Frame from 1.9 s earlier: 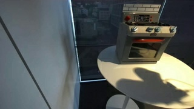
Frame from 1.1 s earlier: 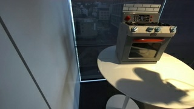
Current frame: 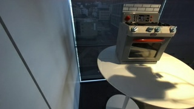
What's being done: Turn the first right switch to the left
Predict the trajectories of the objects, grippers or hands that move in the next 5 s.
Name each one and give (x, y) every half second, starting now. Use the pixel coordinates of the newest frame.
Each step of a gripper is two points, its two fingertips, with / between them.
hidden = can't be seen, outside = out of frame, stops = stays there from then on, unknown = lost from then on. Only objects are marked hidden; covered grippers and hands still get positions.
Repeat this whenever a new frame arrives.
black robot gripper: outside outside outside (185, 22)/(193, 25) (185, 22)/(193, 25) (183, 21)/(193, 26) (179, 21)/(192, 27) (176, 22)/(188, 28) (173, 22)/(184, 28) (171, 22)/(181, 28) (170, 21)/(180, 29)

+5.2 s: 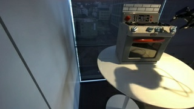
black robot gripper: (170, 21)/(180, 29) (170, 21)/(179, 29) (169, 22)/(178, 29) (169, 21)/(177, 29) (168, 22)/(176, 29) (168, 24)/(174, 29) (170, 27)/(173, 30) (170, 28)/(173, 30) stops

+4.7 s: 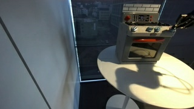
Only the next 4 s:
black robot gripper: (171, 28)/(173, 29) (171, 28)/(174, 29) (171, 29)/(174, 29) (171, 29)/(178, 28) (172, 29)/(182, 27) (176, 29)/(189, 28) (185, 29)/(193, 30) (191, 29)/(193, 31) outside

